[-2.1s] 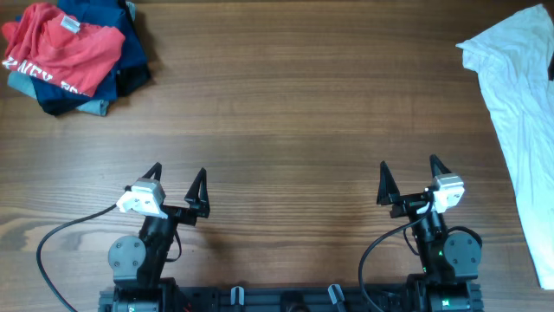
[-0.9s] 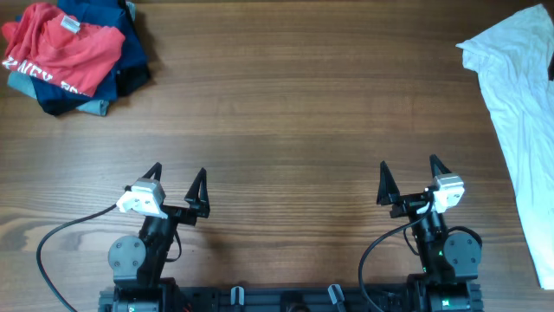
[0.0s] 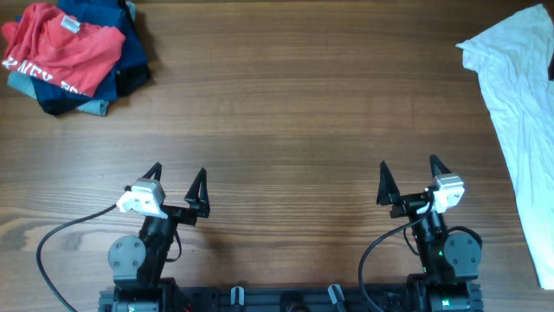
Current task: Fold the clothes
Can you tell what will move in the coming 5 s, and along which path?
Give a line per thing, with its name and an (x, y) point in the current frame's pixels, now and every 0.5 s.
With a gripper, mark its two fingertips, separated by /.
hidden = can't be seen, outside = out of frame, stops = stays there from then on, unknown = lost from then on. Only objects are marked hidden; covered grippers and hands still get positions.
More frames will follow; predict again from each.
robot's right gripper: (385, 163)/(430, 157) (385, 163)/(430, 157) (385, 163)/(430, 157) (385, 163)/(430, 157) (388, 160)/(417, 156) (426, 128)/(469, 128) (454, 53)/(504, 67) (473, 49)/(517, 53) (492, 47)/(531, 52) (489, 68)/(524, 73) (495, 70)/(507, 72)

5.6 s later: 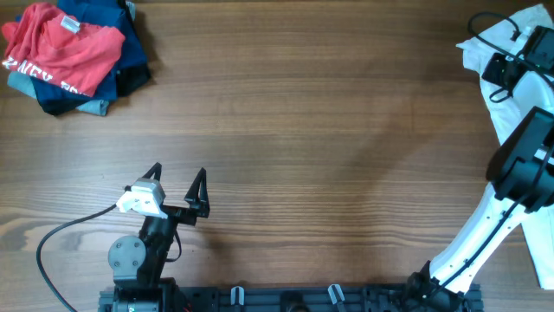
white Puma T-shirt: (525, 128) (525, 127) (410, 110) (295, 111) stops
robot's left gripper: (161, 168)/(203, 173) (161, 168)/(203, 173) (161, 168)/(203, 173) (161, 168)/(203, 173) (161, 168)/(203, 173) (180, 164)/(219, 181) (180, 156)/(220, 156) (190, 176)/(225, 157) (186, 170)/(219, 150) (185, 168)/(212, 152) (185, 166)/(211, 150)
robot's right gripper: (498, 68)/(501, 69) (498, 36)/(498, 36) (298, 31)/(299, 31) (212, 102)/(249, 86) (342, 113)/(391, 121) (342, 138)/(381, 160) (343, 146)/(378, 172) (343, 149)/(379, 175) stops

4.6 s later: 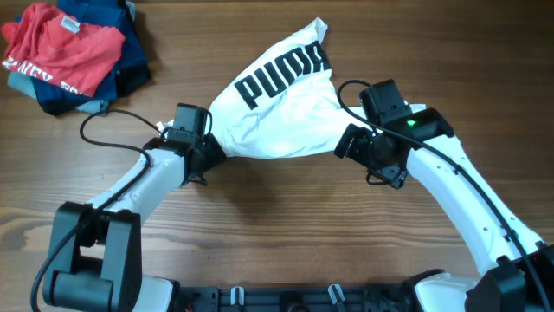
white Puma T-shirt: (294, 112) (294, 112) (291, 113) (280, 119) (275, 122) stops
robot's left gripper: (185, 167)/(211, 150) (185, 165)/(210, 149) (197, 162)/(197, 162) (156, 173)/(156, 173) (155, 178)/(156, 176) (155, 178)/(157, 176) (155, 178)/(157, 176) (154, 179)/(157, 176) (154, 179)/(157, 176) (153, 175)/(153, 175) (156, 194)/(185, 170)
robot's right gripper: (342, 152)/(380, 173) (342, 151)/(380, 173) (343, 152)/(381, 174) (384, 122)/(417, 150) (361, 105)/(395, 117) (346, 115)/(379, 113) (356, 117)/(375, 116) (366, 118)/(380, 118) (370, 119)/(372, 119) (385, 112)/(385, 112) (396, 117)/(397, 117)

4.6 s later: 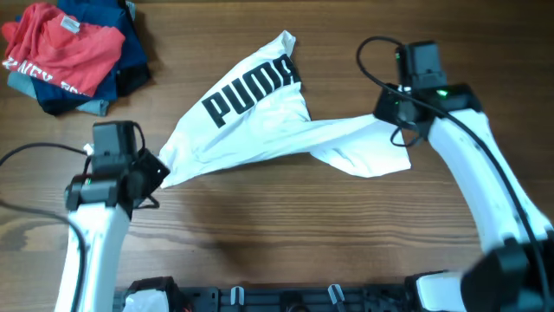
white Puma T-shirt: (272, 121) (273, 121) (274, 121) (272, 123) (265, 134) (250, 168) (223, 205) (206, 198) (198, 198) stops
robot's left gripper: (150, 177)/(150, 177) (161, 196)/(188, 173) (153, 188)/(177, 170) (156, 179)/(168, 170) (166, 186)/(166, 186) (151, 202)/(151, 202) (102, 228)/(102, 228) (114, 73)/(114, 73) (137, 93)/(163, 75) (130, 123)/(167, 100) (118, 126)/(155, 101)
robot's right gripper: (394, 110)/(394, 110) (396, 117)/(396, 117) (396, 119)/(397, 119) (396, 120)/(396, 121) (397, 128)/(397, 128) (421, 155)/(421, 155) (468, 145)/(468, 146) (443, 54)/(443, 54) (336, 95)/(352, 99) (268, 179)/(288, 173) (271, 206)/(289, 203)

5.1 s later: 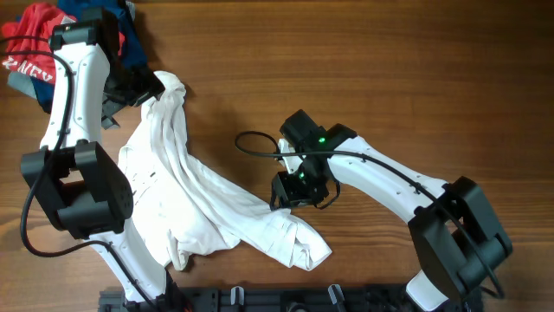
white Puma T-shirt: (195, 198) (195, 198) (195, 198) (195, 198) (195, 198) (195, 198) (195, 197) (196, 193) (200, 187) stops
robot's left gripper: (118, 126)/(155, 102) (119, 140)/(157, 115) (98, 154)/(141, 121) (110, 194)/(152, 162) (121, 199)/(161, 168) (121, 198)/(161, 167) (121, 197)/(160, 166) (121, 196)/(160, 165) (121, 193)/(160, 162) (122, 190)/(161, 160) (129, 193)/(166, 164)
robot's right gripper: (272, 208)/(290, 205) (265, 210)/(286, 207) (263, 207)/(285, 203) (268, 206)/(288, 200) (272, 214)/(292, 209) (271, 216)/(287, 212) (278, 215)/(281, 214) (288, 191)/(289, 191) (303, 155)/(305, 155) (339, 118)/(345, 119) (310, 150)/(322, 153)

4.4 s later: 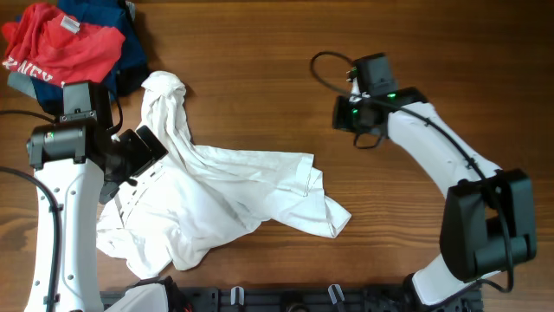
white Puma T-shirt: (200, 187) (200, 187) (200, 187) (200, 187) (200, 187) (205, 183) (233, 163) (263, 147) stops
robot's left gripper: (121, 189)/(159, 158) (128, 193)/(165, 164) (129, 193)/(166, 164) (129, 194)/(166, 165) (129, 194)/(166, 165) (129, 194)/(166, 165) (129, 187)/(165, 158) (160, 176)/(197, 155) (187, 175)/(227, 164) (191, 187)/(227, 176) (184, 185)/(222, 171)
robot's right gripper: (339, 119)/(339, 119) (309, 144)/(322, 146) (309, 156)/(322, 160) (297, 160)/(311, 164) (304, 161)/(314, 164) (302, 154)/(302, 154) (379, 71)/(379, 71) (474, 12)/(494, 30) (450, 65)/(466, 82) (385, 163)/(404, 173) (363, 193)/(384, 206)

